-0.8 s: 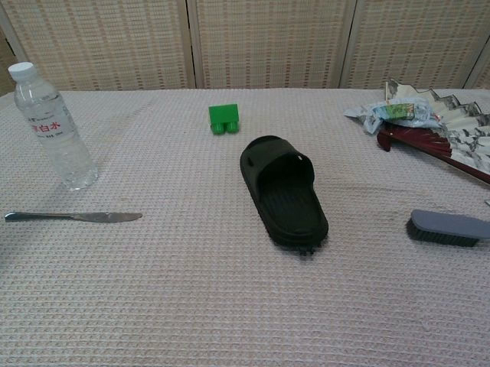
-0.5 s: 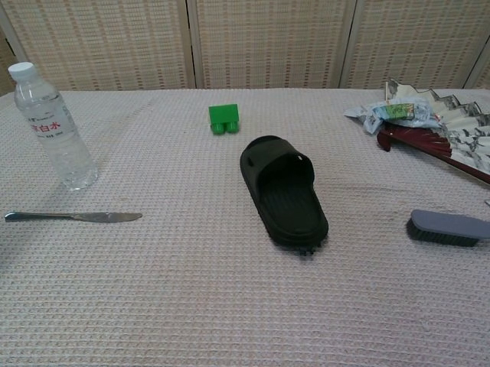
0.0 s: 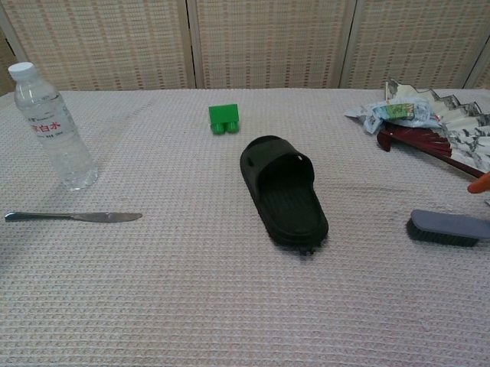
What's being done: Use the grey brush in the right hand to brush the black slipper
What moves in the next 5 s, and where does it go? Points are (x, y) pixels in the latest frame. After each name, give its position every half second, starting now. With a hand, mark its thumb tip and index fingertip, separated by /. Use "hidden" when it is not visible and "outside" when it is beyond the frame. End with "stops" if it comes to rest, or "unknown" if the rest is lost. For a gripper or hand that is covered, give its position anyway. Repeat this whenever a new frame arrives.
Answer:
grey brush: (481, 231) (481, 231) (477, 223) (473, 212) (460, 181) (403, 132) (322, 137) (326, 141) (305, 138) (316, 138) (323, 139)
robot hand with orange fingertips: (488, 237)/(469, 189) (488, 246)/(481, 218) (486, 236)/(484, 215) (481, 221)/(485, 209) (467, 186)/(471, 179) (410, 135)/(413, 129) (330, 137)/(335, 132) (335, 141)/(339, 137) (314, 138)/(318, 134) (325, 138)/(330, 134) (332, 139)/(336, 135)

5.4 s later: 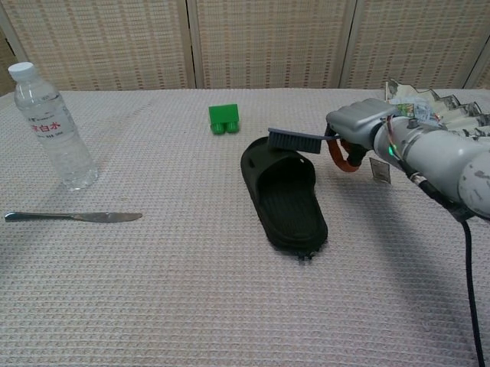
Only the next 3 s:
grey brush: (322, 141) (323, 145) (323, 149) (405, 169) (428, 202) stops
black slipper: (284, 195) (280, 196) (273, 198) stops
robot hand with orange fingertips: (332, 141)/(335, 137) (332, 144)/(336, 141) (331, 149)/(335, 144) (413, 176)/(416, 164) (450, 213)/(425, 185) (473, 184)/(436, 136) (488, 138)/(471, 84)

